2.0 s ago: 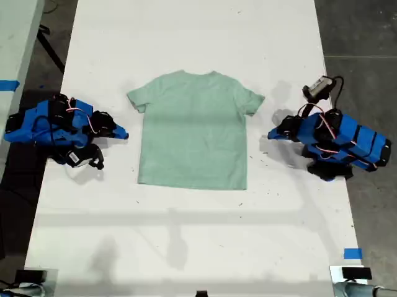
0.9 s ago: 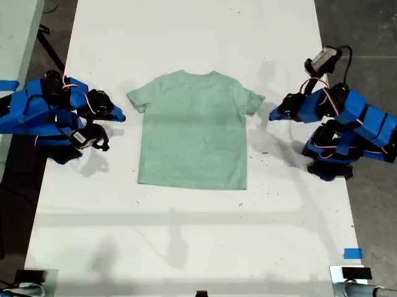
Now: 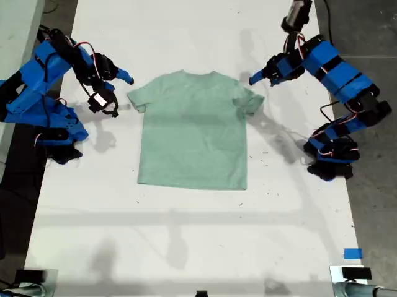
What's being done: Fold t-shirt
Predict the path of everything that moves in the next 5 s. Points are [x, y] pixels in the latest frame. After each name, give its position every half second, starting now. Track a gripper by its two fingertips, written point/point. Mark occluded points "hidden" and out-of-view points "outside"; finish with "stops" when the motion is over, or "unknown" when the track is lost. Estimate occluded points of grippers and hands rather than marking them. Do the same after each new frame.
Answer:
robot's left gripper: [116, 89]/[130, 85] [120, 91]/[135, 87] [122, 94]/[137, 90] [122, 95]/[137, 92] [122, 96]/[137, 92] [124, 96]/[139, 93] [133, 99]/[148, 96] [136, 94]/[142, 93] [135, 82]/[136, 81] [180, 79]/[181, 79] [189, 67]/[206, 67]
robot's right gripper: [272, 83]/[257, 81] [265, 97]/[251, 97] [264, 100]/[253, 100] [255, 91]/[254, 91] [218, 92]/[217, 92] [218, 78]/[204, 77] [243, 90]/[231, 89] [253, 96]/[244, 95] [263, 102]/[258, 101] [267, 105]/[262, 104] [269, 117]/[259, 116]

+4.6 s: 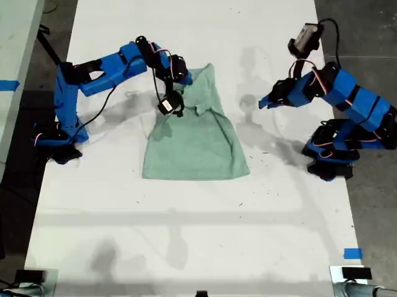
robot's left gripper: [190, 81]/[191, 81] [180, 66]/[196, 66] [147, 135]/[162, 139] [145, 147]/[160, 152] [144, 147]/[159, 152] [141, 147]/[156, 152] [139, 168]/[155, 173] [147, 171]/[150, 172] [146, 163]/[147, 163] [187, 167]/[194, 171] [152, 145]/[170, 155]
robot's right gripper: [268, 106]/[263, 105] [266, 122]/[256, 121] [253, 150]/[243, 151] [249, 160]/[246, 160] [228, 153]/[227, 153] [200, 158]/[187, 162] [211, 151]/[199, 155] [226, 150]/[215, 154] [246, 154]/[244, 155] [248, 154]/[246, 155] [252, 150]/[249, 150]

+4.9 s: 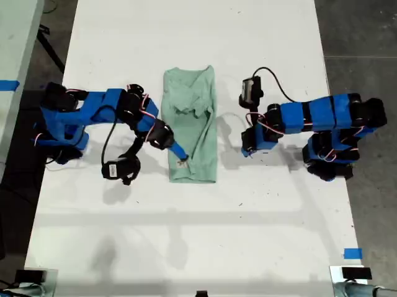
mint green t-shirt: [190, 123] [190, 123] [190, 123] [190, 123] [190, 123] [189, 123] [189, 122] [187, 120] [185, 118] [183, 116] [182, 115]
robot's left gripper: [165, 148]/[181, 159] [121, 146]/[123, 146] [147, 156]/[163, 161] [162, 166]/[177, 171] [165, 170]/[180, 176] [172, 167]/[180, 170] [173, 168]/[173, 168] [167, 180]/[168, 180] [172, 155]/[172, 155] [172, 118]/[173, 118] [165, 92]/[182, 88]
robot's right gripper: [249, 152]/[248, 152] [257, 148]/[255, 148] [236, 153]/[221, 156] [229, 162]/[213, 165] [225, 165]/[210, 169] [218, 168]/[204, 171] [215, 168]/[214, 168] [216, 174]/[215, 174] [212, 145]/[212, 145] [207, 111]/[206, 111] [204, 91]/[193, 87]

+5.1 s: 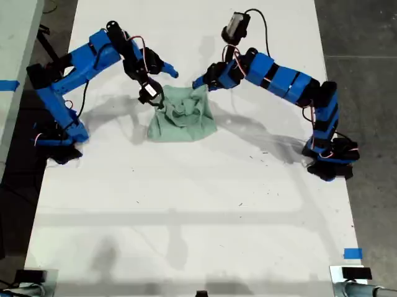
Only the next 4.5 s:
mint green t-shirt: [182, 115] [182, 115] [182, 115] [182, 115] [182, 115] [182, 115] [183, 111] [184, 107] stops
robot's left gripper: [159, 85]/[176, 80] [137, 90]/[140, 88] [121, 111]/[121, 111] [125, 129]/[125, 129] [125, 131]/[125, 131] [125, 131]/[125, 131] [125, 131]/[125, 131] [125, 131]/[125, 131] [126, 133]/[129, 131] [126, 132]/[130, 130]
robot's right gripper: [208, 89]/[197, 85] [232, 90]/[229, 89] [258, 113]/[258, 113] [213, 143]/[213, 143] [188, 142]/[188, 142] [190, 132]/[190, 132] [187, 114]/[187, 114] [195, 74]/[195, 74] [204, 63]/[204, 63] [260, 110]/[260, 110]

